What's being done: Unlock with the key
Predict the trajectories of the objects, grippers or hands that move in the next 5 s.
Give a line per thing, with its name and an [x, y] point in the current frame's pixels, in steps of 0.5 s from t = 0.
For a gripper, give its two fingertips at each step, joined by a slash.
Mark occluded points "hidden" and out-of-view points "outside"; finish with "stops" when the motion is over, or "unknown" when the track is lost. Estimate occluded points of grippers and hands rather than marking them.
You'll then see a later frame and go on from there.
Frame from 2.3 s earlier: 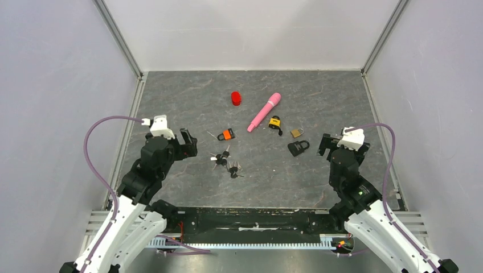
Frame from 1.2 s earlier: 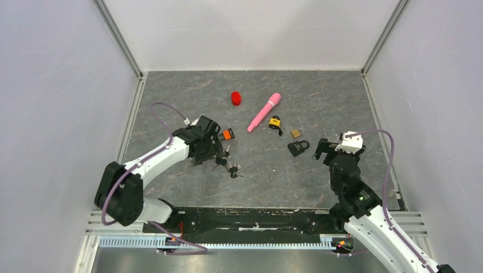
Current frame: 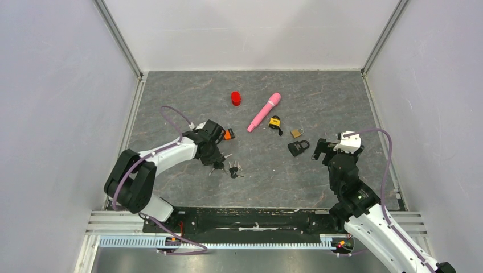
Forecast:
bunch of black-headed keys: [219, 164] [220, 155] [227, 145] [235, 139] [240, 149] [241, 152] [251, 148] [257, 146] stops
robot's left gripper: [212, 162]/[218, 160] [215, 155]/[221, 153] [221, 135]/[227, 136] [233, 136]/[237, 140] [239, 145]/[242, 150] [240, 148]/[243, 153] [235, 134]/[246, 148] [247, 134]/[253, 138] [257, 134]/[258, 138] [262, 138]/[262, 140] [263, 139]/[263, 141]
robot's right gripper: [318, 142]/[342, 146] [311, 143]/[335, 144] [281, 136]/[300, 131] [255, 131]/[268, 128] [239, 135]/[247, 133] [240, 134]/[240, 134] [251, 132]/[251, 132] [266, 128]/[266, 128] stops

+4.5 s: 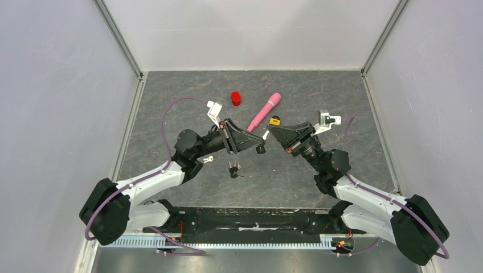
bunch of black-headed keys: [261, 145] [260, 144] [258, 144] [247, 144] [230, 144] [213, 145] [206, 145] stops
black padlock: [298, 148] [298, 148] [298, 148] [298, 148] [298, 148] [298, 148] [298, 148] [298, 148] [297, 148] [292, 147] [288, 146]
robot's left gripper: [262, 138]/[262, 140] [263, 139]/[264, 141] [264, 141]/[264, 141] [228, 130]/[228, 130] [210, 138]/[210, 138] stops
robot's right gripper: [268, 125]/[268, 125] [269, 125]/[269, 125] [269, 126]/[269, 125] [279, 122]/[296, 125] [290, 134]/[310, 142] [290, 143]/[308, 152] [291, 145]/[308, 157] [295, 143]/[310, 156] [295, 143]/[309, 154] [289, 142]/[299, 147] [283, 141]/[296, 146]

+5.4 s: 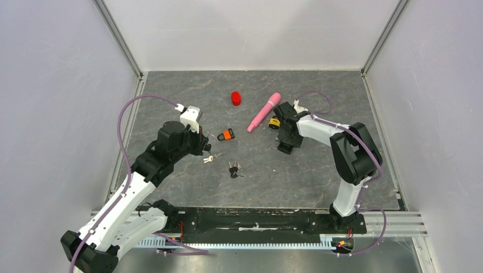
bunch of black-headed keys: [208, 146] [209, 147] [210, 148] [210, 149] [210, 149] [211, 149] [211, 149] [211, 149] [212, 149] [216, 151] [229, 150]
black padlock: [286, 146] [281, 143] [275, 140] hidden hidden [285, 153] [286, 152] [287, 151] [292, 150] [294, 149] hidden
robot's left gripper: [207, 139]/[207, 139] [209, 140]/[209, 140] [210, 141]/[210, 141] [210, 141]/[210, 141] [211, 142]/[211, 142] [211, 142]/[211, 142] [211, 142]/[211, 142] [211, 142]/[211, 142] [212, 143]/[212, 143] [217, 145]/[217, 145] [232, 145]/[232, 145]
robot's right gripper: [282, 142]/[293, 146] [270, 142]/[279, 147] [268, 133]/[277, 137] [276, 123]/[288, 119] [288, 140]/[296, 133] [284, 150]/[292, 143] [284, 151]/[292, 143] [284, 151]/[293, 144] [283, 152]/[295, 144] [267, 145]/[284, 141] [253, 145]/[265, 145]

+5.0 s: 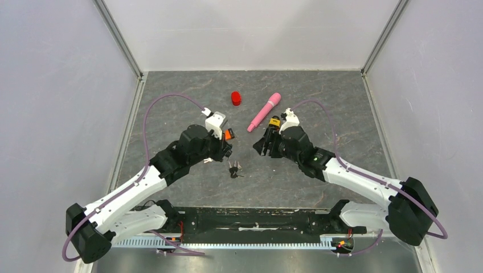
bunch of black-headed keys: [228, 150] [237, 153] [241, 154] [244, 151] [253, 144] [253, 143] [253, 143] [244, 143] [235, 148] [232, 152] [232, 154]
robot's left gripper: [231, 146]/[231, 146] [239, 145]/[239, 145] [242, 148]/[242, 148] [239, 147]/[247, 151] [237, 138]/[249, 145] [250, 134]/[256, 140] [255, 138]/[256, 140] [250, 139]/[250, 139] [236, 146]/[236, 146] [234, 151]/[234, 151] [234, 151]/[234, 151]
robot's right gripper: [254, 145]/[267, 145] [244, 139]/[253, 141] [243, 141]/[249, 142] [246, 140]/[246, 140] [260, 134]/[260, 134] [257, 130]/[257, 130] [258, 130]/[258, 130] [256, 129]/[262, 124] [290, 129]/[310, 132] [291, 149]/[310, 150] [286, 154]/[303, 151]

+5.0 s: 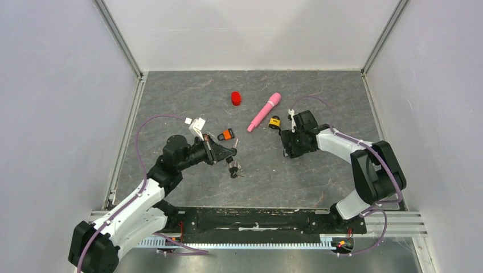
bunch of black-headed keys: [232, 154] [232, 154] [231, 155] [231, 155] [231, 155] [231, 155] [231, 153] [238, 152] [261, 153] [271, 149] [276, 143]
black padlock: [294, 149] [291, 149] [291, 149] [290, 149] [289, 149] [289, 146] [287, 136] [281, 124] stops
robot's left gripper: [234, 151]/[234, 151] [233, 152]/[233, 152] [233, 152]/[233, 152] [233, 152]/[233, 152] [233, 152]/[233, 152] [233, 152]/[233, 152] [231, 150]/[231, 150] [236, 147]/[236, 147] [264, 150]/[264, 150] [276, 150]/[276, 150] [278, 140]/[278, 140]
robot's right gripper: [285, 155]/[302, 152] [281, 155]/[298, 153] [286, 145]/[303, 148] [281, 145]/[296, 147] [281, 148]/[295, 149] [285, 149]/[294, 149] [288, 133]/[300, 131] [292, 126]/[304, 124] [282, 118]/[295, 118] [276, 115]/[289, 116] [275, 117]/[288, 119]

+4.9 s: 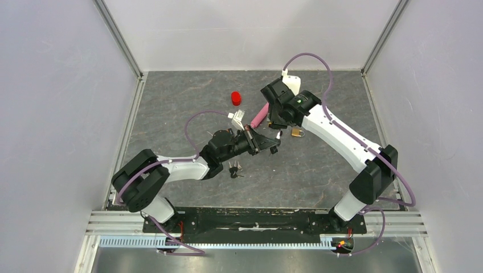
bunch of black-headed keys: [275, 144] [281, 136] [286, 132] [287, 131] [288, 132] [287, 132] stops
black padlock: [278, 122] [289, 115] [294, 112] [291, 112] [292, 112] [292, 113] [293, 113] [292, 113] [291, 113] stops
robot's left gripper: [278, 141]/[278, 141] [283, 128]/[283, 128] [288, 130]/[288, 130] [290, 128]/[290, 128] [290, 129]/[290, 129] [290, 129]/[290, 129] [289, 128]/[289, 128] [289, 129]/[289, 129] [288, 127]/[288, 127] stops
robot's right gripper: [275, 117]/[288, 119] [288, 109]/[301, 112] [290, 105]/[302, 109] [288, 105]/[300, 110] [288, 106]/[300, 110] [288, 106]/[300, 110] [289, 106]/[301, 111] [287, 107]/[300, 111] [287, 106]/[299, 110] [285, 106]/[298, 110] [283, 109]/[295, 113]

